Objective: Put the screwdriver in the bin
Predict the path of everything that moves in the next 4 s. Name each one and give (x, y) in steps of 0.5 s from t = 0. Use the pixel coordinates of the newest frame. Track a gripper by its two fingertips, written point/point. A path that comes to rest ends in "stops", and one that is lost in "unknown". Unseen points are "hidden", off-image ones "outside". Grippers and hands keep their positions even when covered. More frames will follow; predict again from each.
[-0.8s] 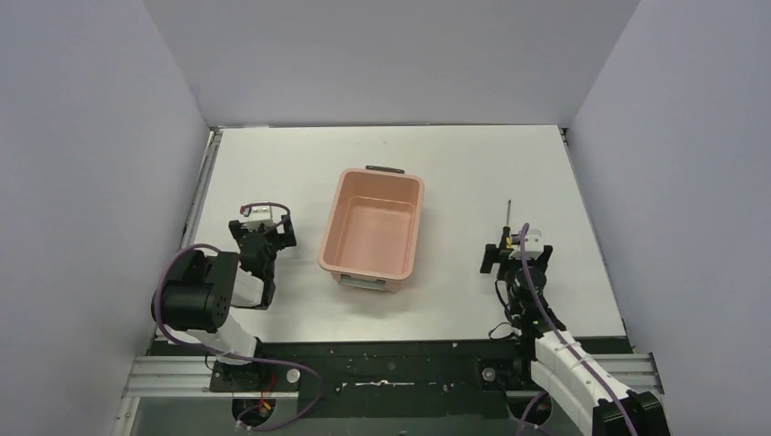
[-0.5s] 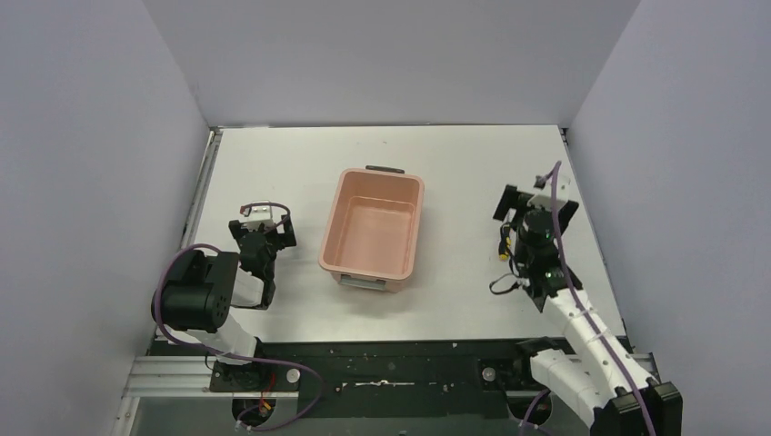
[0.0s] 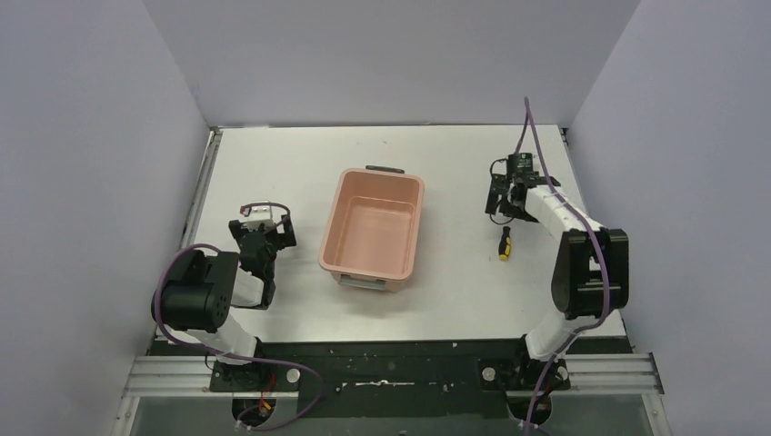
yellow and black screwdriver: (506, 231) (502, 230) (509, 178) (414, 190) (375, 231) (381, 244) stops
right gripper: (489, 211)/(534, 219) (499, 233)/(507, 236) (502, 183)/(513, 185) (410, 197)/(421, 196) (372, 241)/(382, 239) (369, 251)/(395, 248) (378, 219)/(415, 216) (452, 203)/(508, 202) (486, 225)/(547, 227)

